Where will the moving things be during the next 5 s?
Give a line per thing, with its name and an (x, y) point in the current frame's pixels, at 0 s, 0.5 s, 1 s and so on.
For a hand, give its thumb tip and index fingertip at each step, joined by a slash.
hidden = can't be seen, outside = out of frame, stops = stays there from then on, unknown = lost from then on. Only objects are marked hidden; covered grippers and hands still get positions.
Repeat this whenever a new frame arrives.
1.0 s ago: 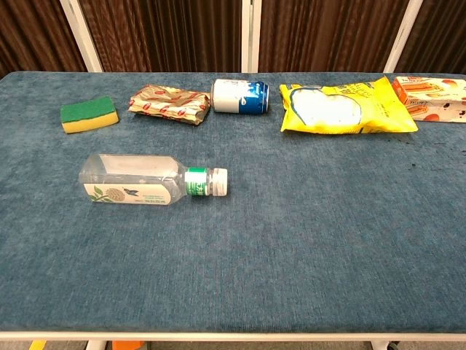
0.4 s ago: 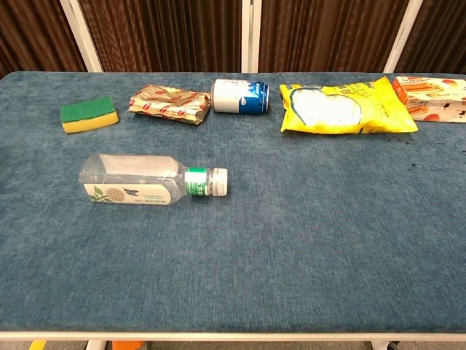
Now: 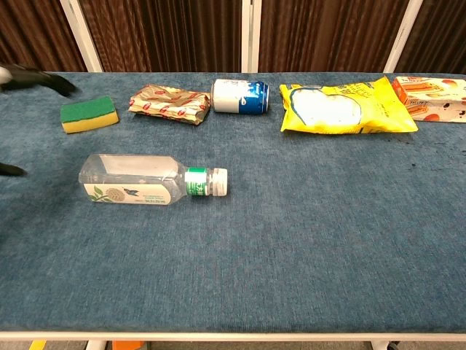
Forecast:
clear plastic bottle with green label: (148, 179) (148, 179) (151, 176) (169, 155) (198, 117) (203, 117) (215, 113) (220, 114) (222, 120) (222, 118) (224, 122)
white bottle cap: (220, 182) (220, 182) (223, 176) (243, 138) (275, 79) (281, 79) (295, 73) (302, 74) (303, 82) (304, 80) (305, 87)
left robot hand: (25, 173)/(73, 95) (96, 196)/(136, 135) (126, 200)/(155, 153) (147, 181)/(164, 132) (172, 151)/(187, 92) (178, 153)/(192, 93) (187, 149)/(202, 89) (191, 149)/(206, 88) (193, 155)/(208, 94) (193, 153)/(209, 92) (195, 156)/(211, 96)
right robot hand: outside outside outside outside (422, 65)/(375, 21) (401, 71)/(357, 28) (357, 95)/(312, 52) (347, 106)/(306, 63) (347, 103)/(303, 61) (357, 104)/(315, 62) (354, 105)/(311, 63)

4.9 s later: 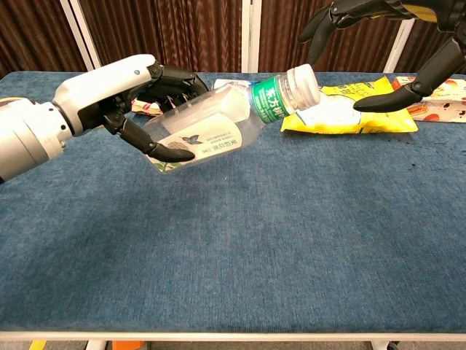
clear plastic bottle with green label: (224, 122) (225, 122) (225, 124) (224, 126) (229, 103) (231, 94) (230, 96) (224, 107) (157, 147) (141, 152) (131, 155)
white bottle cap: (304, 87) (308, 86) (307, 89) (307, 90) (312, 45) (314, 26) (321, 21) (335, 14) (368, 61) (343, 124) (328, 161)
left robot hand: (194, 156)/(210, 96) (196, 157)/(212, 96) (195, 158)/(211, 98) (195, 160)/(211, 100) (202, 143)/(213, 83) (204, 138)/(213, 78) (205, 140)/(214, 80) (199, 147)/(210, 87) (137, 168)/(154, 122) (94, 151)/(114, 88) (68, 140)/(90, 68)
right robot hand: (354, 106)/(310, 63) (354, 98)/(313, 60) (352, 103)/(309, 64) (352, 97)/(308, 57) (331, 68)/(294, 21) (319, 52)/(291, 10) (321, 47)/(301, 9) (334, 37)/(315, 2) (371, 82)/(352, 50) (347, 140)/(329, 115) (333, 176)/(315, 155)

